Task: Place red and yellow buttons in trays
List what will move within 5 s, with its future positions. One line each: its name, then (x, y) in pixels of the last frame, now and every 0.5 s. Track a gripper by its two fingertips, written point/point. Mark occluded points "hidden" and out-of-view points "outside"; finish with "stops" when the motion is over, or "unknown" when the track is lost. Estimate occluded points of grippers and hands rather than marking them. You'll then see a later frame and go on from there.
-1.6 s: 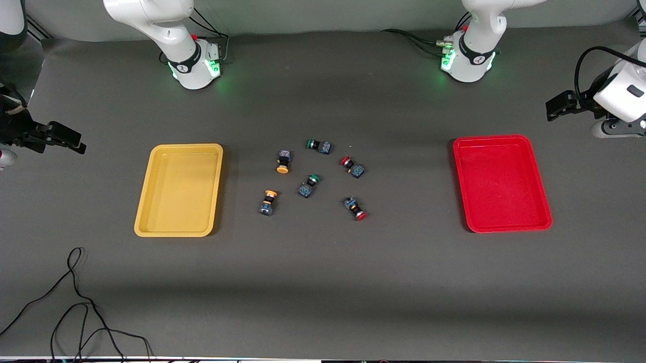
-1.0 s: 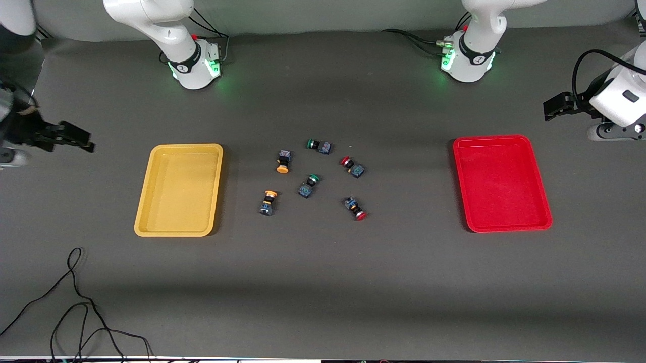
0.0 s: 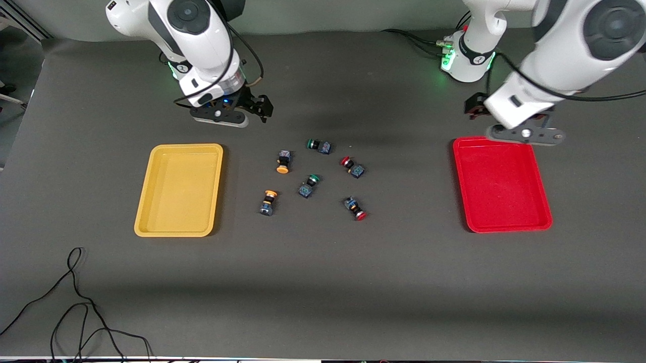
yellow push button: (284, 161) (284, 161) (284, 161) (282, 161) (281, 160) (280, 159) (229, 164) (157, 188) (158, 199) (162, 202) (165, 205)
red push button: (352, 166) (352, 166) (352, 166) hidden hidden hidden hidden (497, 144) (491, 151) (489, 158) (488, 162)
robot's left gripper: (473, 116)/(512, 119) (397, 139)/(432, 140) (360, 174)/(389, 172) (352, 178)/(376, 171) (344, 172)/(365, 164) (349, 172)/(362, 167) (413, 152)/(429, 148) (500, 149)/(516, 149) (487, 155)/(502, 156) (481, 157)/(506, 159) (470, 156)/(502, 159)
robot's right gripper: (232, 116)/(263, 120) (250, 132)/(278, 135) (261, 154)/(285, 158) (265, 160)/(288, 164) (270, 162)/(284, 164) (267, 163)/(278, 165) (222, 163)/(236, 164) (143, 193)/(156, 192) (153, 203)/(164, 202) (150, 208)/(169, 206) (138, 203)/(167, 203)

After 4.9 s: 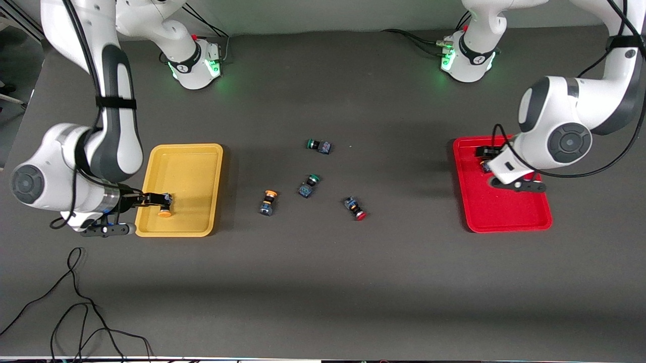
yellow push button: (268, 203) (268, 203) (268, 203) (268, 203) (269, 202) (265, 201) (220, 201) (177, 201) (195, 202) stops
red push button: (354, 209) hidden hidden hidden hidden hidden hidden (502, 195) (509, 197) stops
robot's left gripper: (483, 155)/(514, 157) (396, 176)/(425, 168) (341, 206)/(364, 192) (348, 211)/(364, 201) (361, 208)/(369, 204) (438, 192)/(448, 190) (504, 200)/(514, 200) (504, 196)/(515, 197) (514, 189)/(547, 189) (537, 161)/(578, 157) (543, 155)/(584, 152)
robot's right gripper: (135, 204)/(163, 203) (191, 192)/(221, 195) (241, 194)/(269, 199) (252, 203)/(277, 208) (257, 205)/(279, 210) (261, 208)/(270, 209) (211, 205)/(221, 204) (172, 208)/(182, 207) (186, 205)/(198, 205) (164, 209)/(191, 208) (150, 199)/(181, 201)

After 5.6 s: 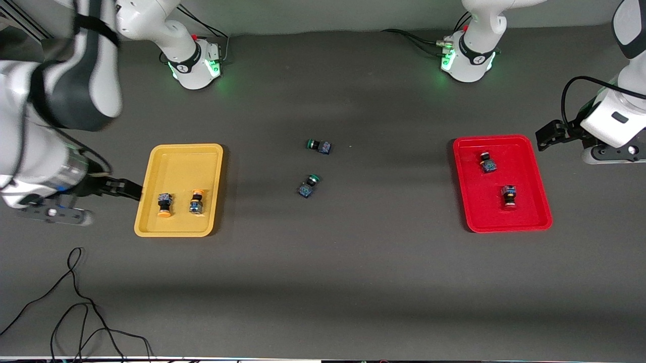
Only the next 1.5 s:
robot's right gripper: (104, 192)/(140, 197) (67, 175)/(100, 179) (59, 168)/(93, 170) (53, 164)/(89, 166)

